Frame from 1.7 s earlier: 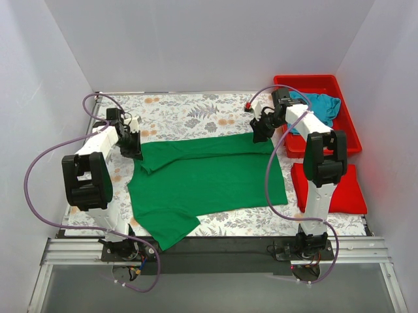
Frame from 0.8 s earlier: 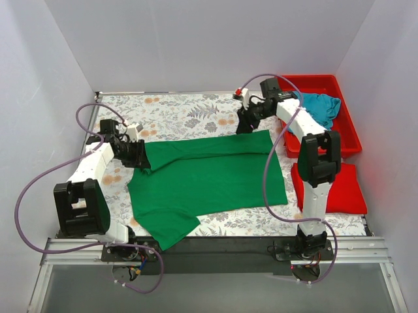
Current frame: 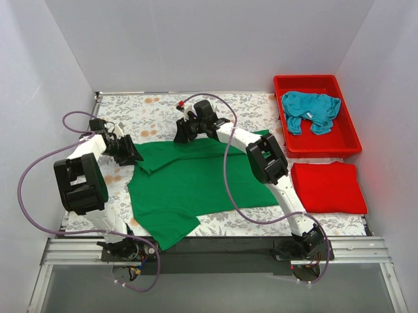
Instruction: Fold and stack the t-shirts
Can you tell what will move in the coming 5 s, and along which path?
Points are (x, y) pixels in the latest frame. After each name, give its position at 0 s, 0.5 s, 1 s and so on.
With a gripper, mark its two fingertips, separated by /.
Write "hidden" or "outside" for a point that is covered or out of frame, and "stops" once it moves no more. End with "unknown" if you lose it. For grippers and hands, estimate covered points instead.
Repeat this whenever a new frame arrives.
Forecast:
green t-shirt: (201, 182) (201, 182) (201, 182) (201, 182) (201, 182) (201, 182) (201, 182) (201, 183) (201, 183) (201, 181) (198, 165)
robot's left gripper: (137, 163)/(143, 159) (138, 163)/(143, 160) (138, 164)/(144, 160) (138, 164)/(143, 161) (139, 162)/(141, 161) (140, 162)/(141, 162) (147, 176)/(148, 176) (149, 188)/(152, 188) (146, 164)/(150, 164) (141, 160)/(146, 159) (138, 139)/(143, 138)
robot's right gripper: (174, 141)/(178, 137) (169, 141)/(172, 139) (168, 147)/(170, 146) (169, 148)/(169, 148) (169, 151)/(169, 151) (169, 149)/(169, 149) (177, 164)/(177, 164) (181, 172)/(182, 170) (203, 149)/(205, 146) (251, 148)/(256, 144) (249, 134)/(254, 129)

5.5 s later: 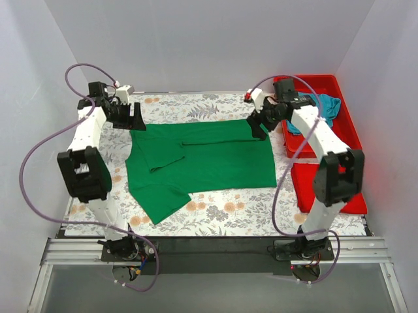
green t-shirt: (197, 163) (197, 163) (197, 163) (197, 163) (197, 163) (197, 163) (198, 164) (199, 161) (199, 156) (199, 151) (199, 149)
robot's left gripper: (133, 128)/(147, 129) (142, 168)/(153, 170) (142, 169)/(152, 170) (134, 172)/(141, 179) (142, 197)/(145, 205) (142, 199)/(144, 204) (140, 204)/(141, 205) (142, 176)/(143, 177) (142, 160)/(143, 161) (142, 149)/(143, 150) (143, 146)/(144, 147)
robot's right gripper: (253, 137)/(261, 124) (270, 195)/(271, 186) (270, 189)/(271, 182) (271, 184)/(271, 184) (271, 185)/(271, 185) (271, 185)/(271, 185) (271, 188)/(271, 188) (273, 176)/(273, 176) (271, 166)/(271, 166) (270, 154)/(270, 154) (269, 148)/(269, 148)

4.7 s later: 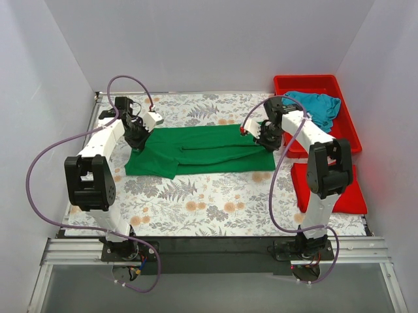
green t-shirt: (199, 150) (199, 149) (199, 149) (199, 149) (199, 149) (199, 149) (200, 150) (203, 158) stops
robot's left gripper: (143, 147)/(143, 148) (142, 146)/(142, 146) (139, 146)/(140, 147) (140, 147)/(141, 148) (126, 144)/(133, 145) (131, 165)/(138, 165) (132, 175)/(135, 175) (131, 170)/(137, 170) (138, 178)/(145, 177) stops
robot's right gripper: (269, 151)/(269, 151) (269, 148)/(269, 148) (268, 146)/(268, 146) (267, 148)/(267, 148) (266, 149)/(268, 144) (264, 161)/(267, 158) (268, 167)/(270, 165) (254, 161)/(257, 158) (191, 172)/(195, 169) (173, 182)/(178, 180) (172, 186)/(177, 184)

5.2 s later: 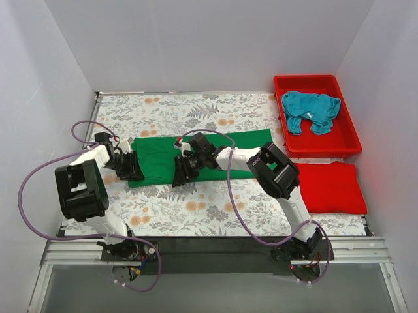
robot's left gripper: (138, 179)/(144, 177) (140, 179)/(143, 178) (140, 177)/(142, 177) (140, 177)/(142, 176) (139, 172)/(140, 172) (139, 154)/(140, 154) (143, 146)/(144, 146) (146, 136)/(149, 135) (146, 149)/(150, 147) (152, 167)/(156, 167) (149, 168)/(153, 168)
robot's right gripper: (172, 186)/(177, 185) (174, 187)/(175, 186) (174, 186)/(181, 185) (172, 183)/(177, 183) (176, 183)/(176, 183) (176, 167)/(176, 167) (178, 160)/(178, 160) (183, 150)/(186, 151) (200, 149)/(203, 148) (250, 158)/(252, 156) (258, 154)/(260, 152)

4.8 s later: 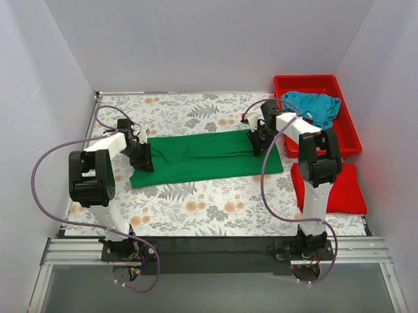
green t-shirt: (206, 156) (208, 147) (205, 147) (206, 154) (205, 163) (203, 163) (201, 162) (200, 160) (201, 157) (204, 151) (204, 150)
robot's left gripper: (150, 171)/(154, 170) (149, 149)/(153, 149) (148, 115)/(154, 114) (150, 130)/(156, 129) (160, 136)/(166, 135) (178, 139)/(183, 139) (186, 118)/(193, 119) (181, 128)/(187, 128) (182, 136)/(187, 136) (186, 129)/(191, 129) (180, 117)/(195, 119)
robot's right gripper: (256, 155)/(258, 154) (257, 158)/(259, 156) (252, 157)/(254, 156) (258, 165)/(258, 165) (229, 225)/(229, 224) (233, 176)/(234, 175) (228, 134)/(229, 133) (210, 137)/(210, 136) (216, 136)/(216, 136) (225, 130)/(225, 129) (225, 113)/(237, 101)

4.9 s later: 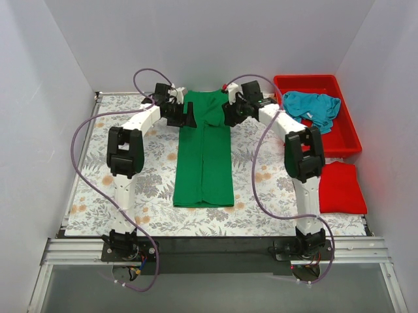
green t-shirt: (204, 150) (204, 150) (204, 150) (204, 150) (204, 150) (204, 150) (205, 152) (206, 157) (206, 150) (206, 144) (206, 141)
robot's left gripper: (183, 126)/(196, 126) (166, 98)/(183, 113) (172, 184)/(177, 202) (180, 199)/(181, 213) (181, 199)/(182, 211) (183, 201)/(184, 209) (184, 204)/(184, 206) (185, 210)/(185, 212) (185, 167)/(185, 169) (186, 148)/(186, 150) (187, 139)/(187, 140)
robot's right gripper: (225, 123)/(231, 118) (234, 112)/(245, 88) (231, 211)/(227, 195) (226, 212)/(224, 203) (224, 209)/(222, 200) (223, 207)/(222, 200) (222, 204)/(222, 204) (221, 209)/(221, 209) (224, 175)/(224, 175) (224, 155)/(224, 155) (225, 147)/(225, 147)

